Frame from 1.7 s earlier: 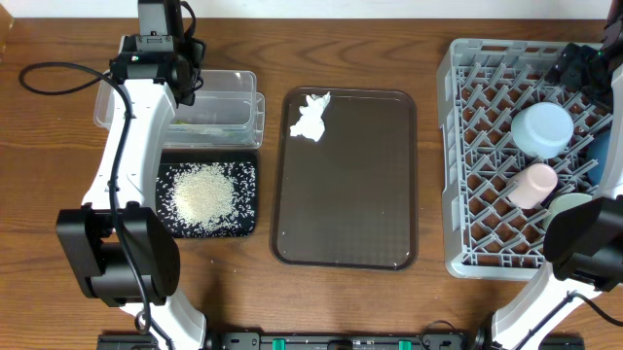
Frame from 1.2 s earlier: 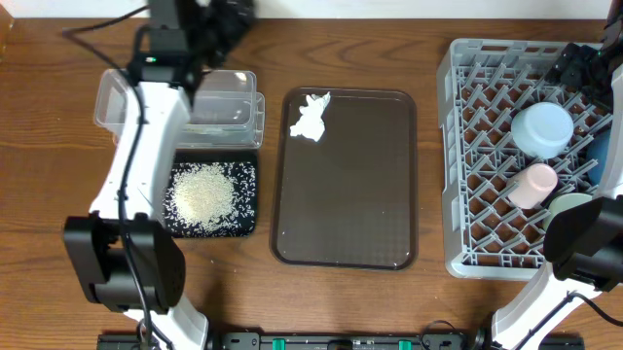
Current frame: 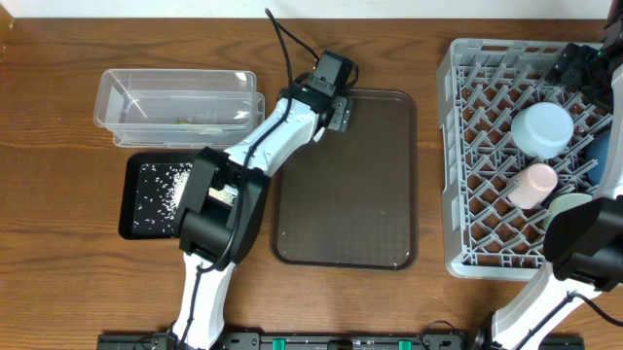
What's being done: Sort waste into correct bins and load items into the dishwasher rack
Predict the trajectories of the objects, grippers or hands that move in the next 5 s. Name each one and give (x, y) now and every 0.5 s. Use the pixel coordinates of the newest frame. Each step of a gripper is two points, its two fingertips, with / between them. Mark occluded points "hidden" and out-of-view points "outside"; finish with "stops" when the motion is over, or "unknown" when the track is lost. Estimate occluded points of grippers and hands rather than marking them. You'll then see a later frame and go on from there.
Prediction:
crumpled white napkin: (311, 118) hidden hidden hidden hidden (218, 89) (205, 101) (212, 108) (218, 113) stops
left gripper: (294, 113)/(329, 127) (300, 115)/(323, 125) (305, 117)/(317, 122) (304, 117)/(311, 119) (255, 99)/(262, 102) (208, 89)/(214, 90) (181, 98)/(198, 99) (160, 102)/(195, 105) (138, 122)/(188, 124) (104, 205)/(165, 205) (72, 269)/(139, 254)

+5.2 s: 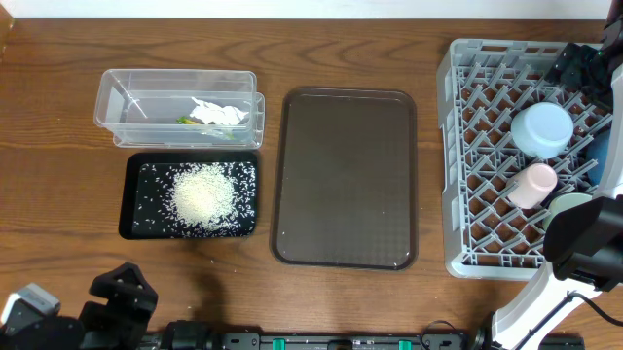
left gripper: (60, 290)/(128, 264) (86, 285)/(156, 269) (138, 238)/(194, 227) (165, 214)/(213, 205) (171, 208)/(217, 200) (174, 204)/(219, 196) (174, 202)/(217, 193) stops

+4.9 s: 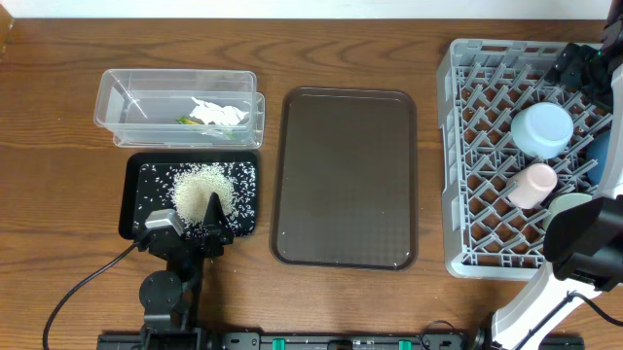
right gripper: (548, 80)/(590, 99) (549, 79)/(591, 99) (587, 77)/(612, 98) (597, 121)/(620, 146) (576, 174)/(604, 202) (539, 193)/(575, 215) (494, 198)/(544, 210) (464, 200)/(522, 204) (457, 196)/(513, 196) (453, 198)/(510, 194) (451, 200)/(510, 194)

